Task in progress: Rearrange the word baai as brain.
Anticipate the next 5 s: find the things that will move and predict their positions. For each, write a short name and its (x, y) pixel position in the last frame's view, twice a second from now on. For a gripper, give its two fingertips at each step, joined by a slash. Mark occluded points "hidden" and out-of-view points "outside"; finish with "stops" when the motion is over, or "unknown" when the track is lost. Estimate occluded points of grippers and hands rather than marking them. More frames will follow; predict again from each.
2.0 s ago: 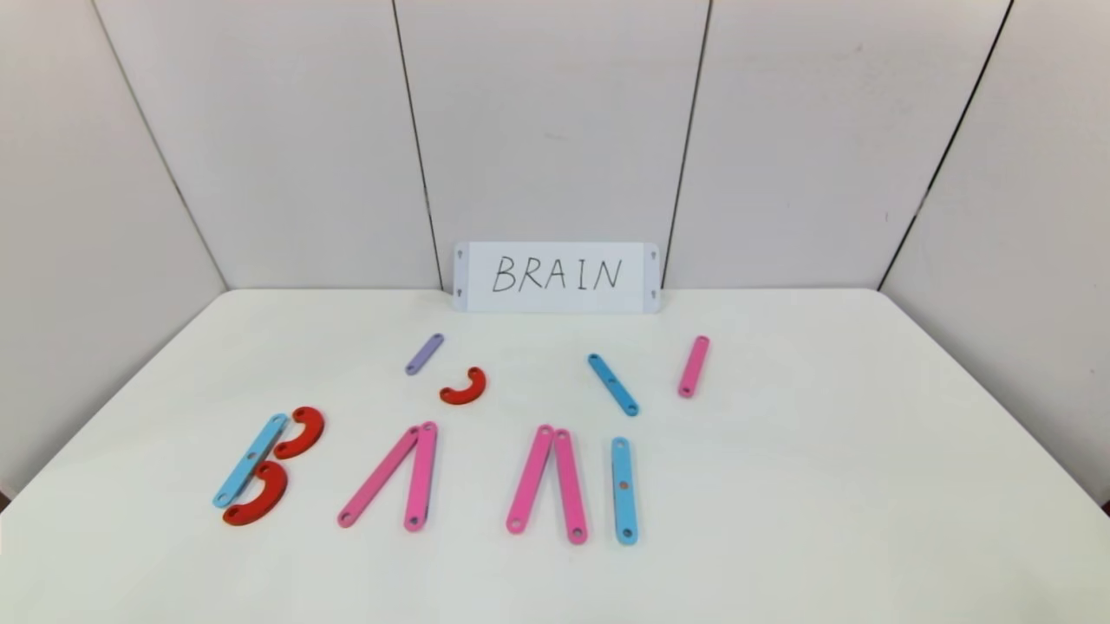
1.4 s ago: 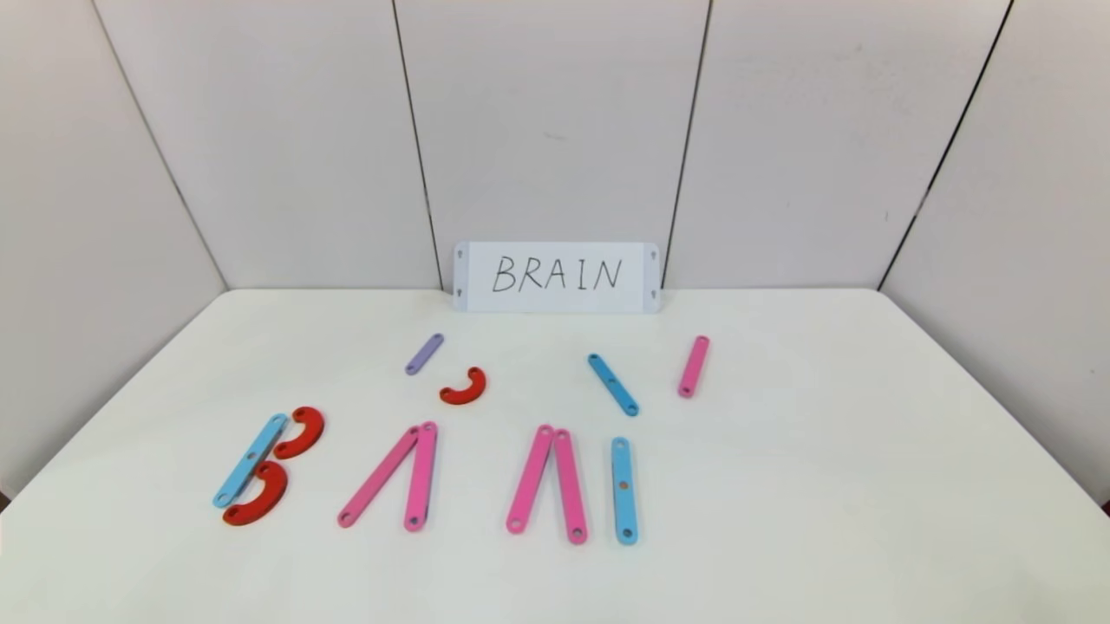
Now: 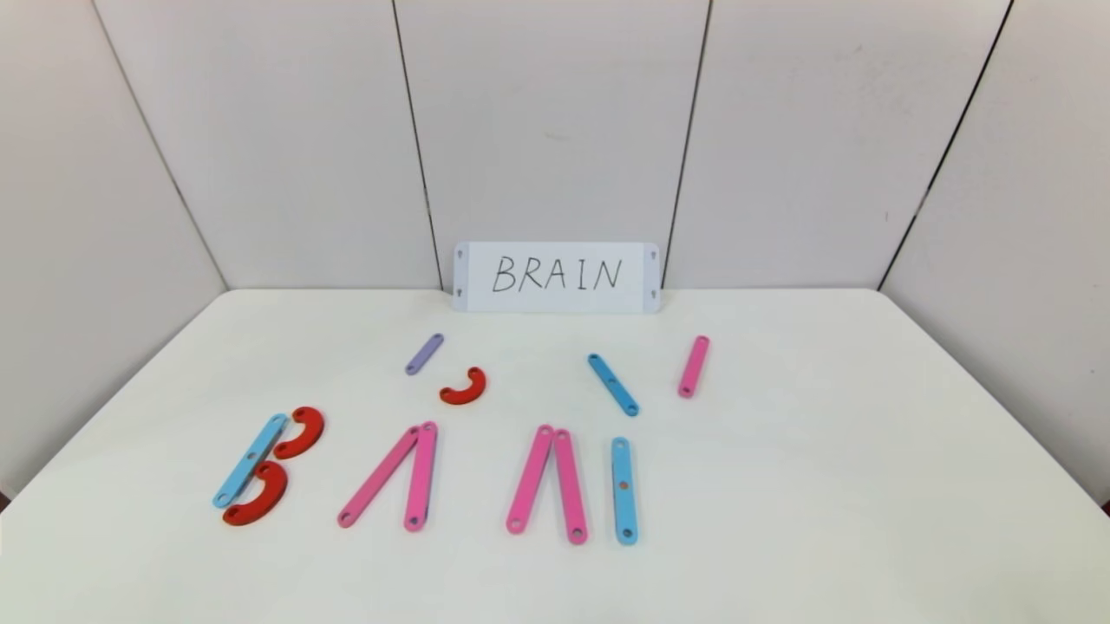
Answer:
robot's left gripper: outside outside outside (120, 298)/(226, 285) (208, 360)/(299, 352) (277, 387)/(359, 384) (281, 398)/(363, 398) (280, 428)/(365, 433) (296, 441)/(378, 448) (301, 458)/(382, 469) (305, 471)/(384, 486)
robot's right gripper: outside outside outside (1031, 265)/outside (910, 378)/(1019, 375) (857, 367)/(954, 369) (844, 374)/(939, 375) (831, 388)/(923, 385) (817, 400)/(907, 396) stops

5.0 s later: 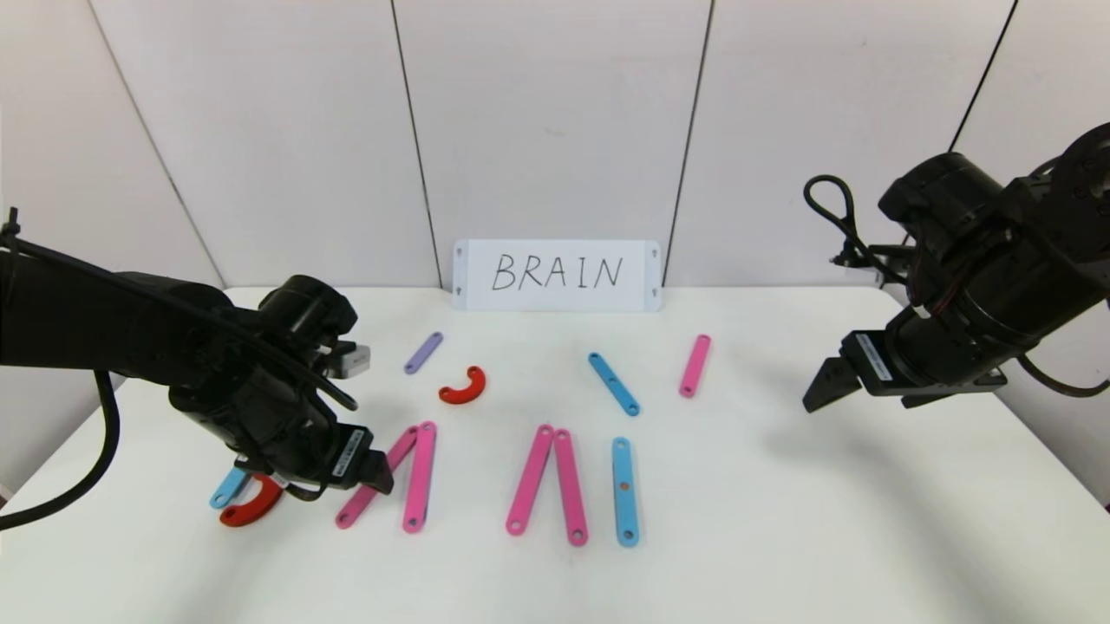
long pink stick: (378, 477) (378, 477) (378, 477) (378, 477) (378, 477) (378, 476) (379, 467) (380, 457) (372, 417) (361, 361) (350, 328)
robot's left gripper: (305, 471)/(384, 486) (319, 472)/(396, 490) (322, 473)/(397, 490) (320, 475)/(395, 494) (321, 477)/(397, 496) (323, 479)/(398, 499) (335, 480)/(387, 495) (362, 472)/(372, 475) (377, 437)/(387, 439) (349, 379)/(360, 379) (343, 334)/(353, 333)

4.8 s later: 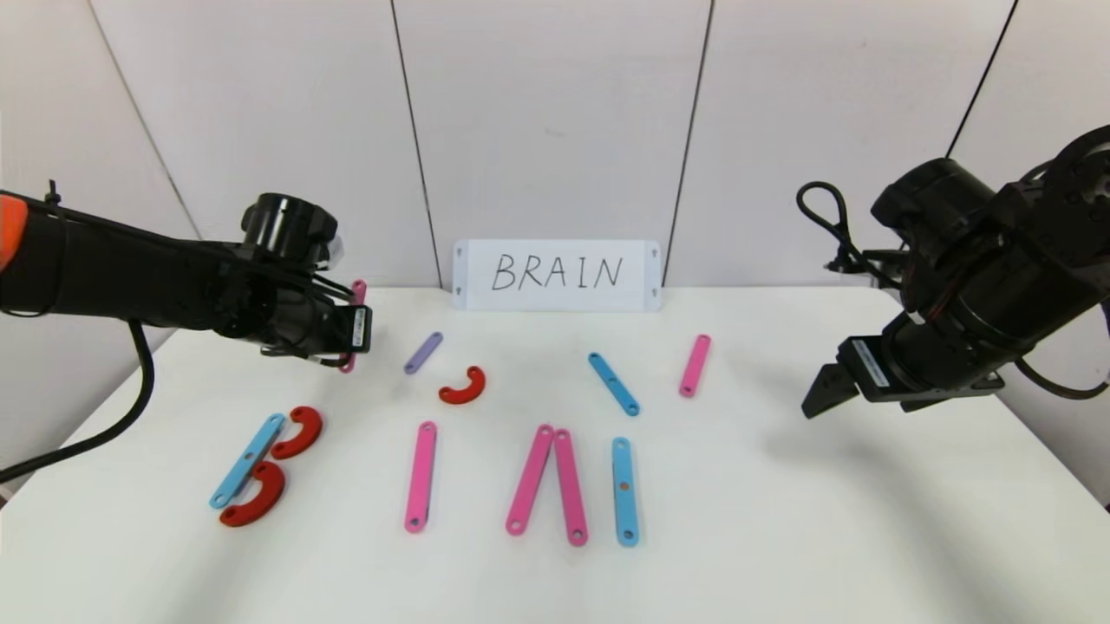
long pink stick: (352, 326) (347, 331) (349, 343) (353, 355) hidden hidden hidden hidden hidden hidden hidden
robot's left gripper: (343, 342)/(353, 342) (339, 343)/(349, 342) (341, 356)/(351, 355) (331, 357)/(366, 355) (325, 354)/(395, 345) (332, 390)/(414, 381) (348, 447)/(436, 441) (359, 462)/(446, 459) (369, 467)/(453, 465) stops
robot's right gripper: (816, 407)/(907, 400) (818, 407)/(908, 400) (818, 408)/(908, 401) (817, 408)/(908, 401) (818, 408)/(908, 401) (825, 402)/(917, 395) (834, 395)/(927, 389) stops

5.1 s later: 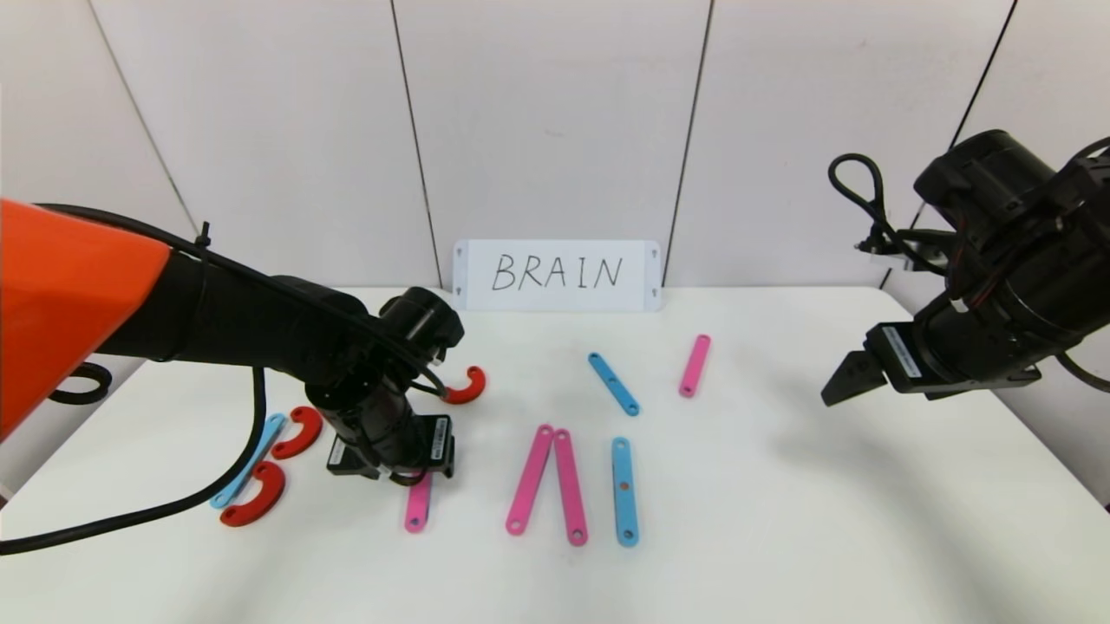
long pink stick: (421, 477) (413, 476) (415, 465) (436, 405) (471, 389) (507, 373) (539, 360) (546, 370) (547, 374) (553, 381) (553, 381)
robot's left gripper: (378, 470)/(444, 469) (405, 469)/(417, 469) (406, 462)/(419, 461) (427, 396)/(439, 396) (464, 348)/(475, 348) (506, 350)/(517, 351) (535, 358)/(545, 359) (538, 366)/(548, 367) (533, 367)/(553, 370) (510, 356)/(572, 361) (422, 329)/(490, 334)
robot's right gripper: (837, 394)/(931, 388) (840, 391)/(935, 385) (838, 392)/(933, 386) (836, 395)/(930, 389) (831, 387)/(923, 384) (842, 382)/(935, 381) (858, 373)/(953, 373) stops

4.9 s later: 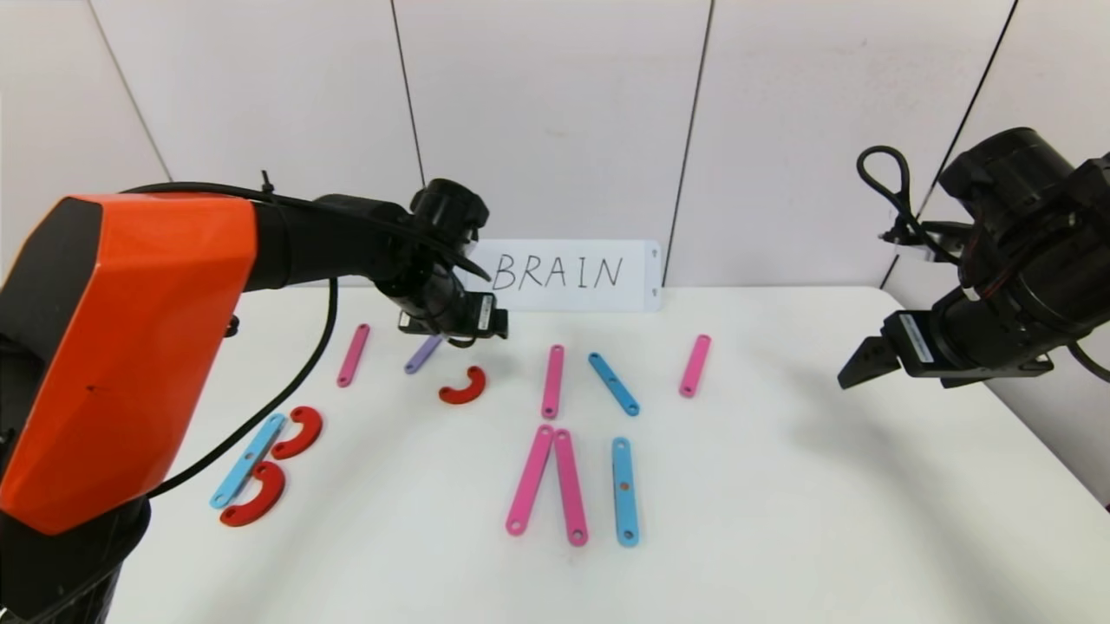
robot's left gripper: (437, 328)/(504, 333) (325, 342)/(399, 342) (294, 350)/(368, 342) (307, 358)/(378, 350) (311, 361)/(380, 353) (311, 361)/(379, 353) (312, 363)/(379, 355) (318, 363)/(376, 355) (342, 360)/(353, 358) stops
robot's right gripper: (853, 378)/(947, 377) (844, 384)/(937, 381) (834, 393)/(927, 387) (836, 392)/(928, 386) (833, 394)/(926, 388) (833, 394)/(925, 388) (833, 394)/(925, 388) (834, 393)/(927, 388) (837, 391)/(930, 385) stops

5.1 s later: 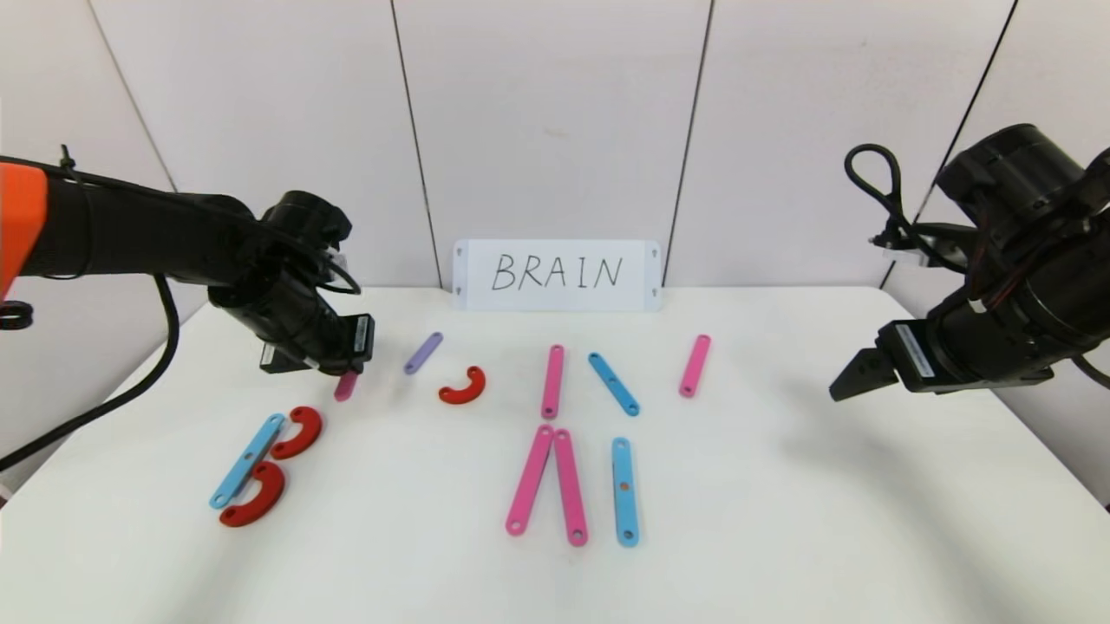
long pink stick: (354, 364) (308, 436) (310, 463) (324, 479) (338, 494) (343, 488) (347, 482) (355, 479) (364, 478) (369, 477) (373, 477)
robot's left gripper: (345, 367)/(355, 366) (297, 436)/(309, 436) (290, 487)/(303, 487) (300, 512)/(313, 512) (324, 503)/(336, 503) (327, 499)/(338, 499) (333, 490)/(344, 490) (340, 491)/(351, 491) (351, 489)/(362, 490) (354, 494)/(365, 494) (357, 498)/(367, 499)
robot's right gripper: (844, 389)/(938, 383) (876, 413)/(977, 403) (894, 423)/(997, 410) (891, 424)/(993, 411) (879, 421)/(980, 408) stops

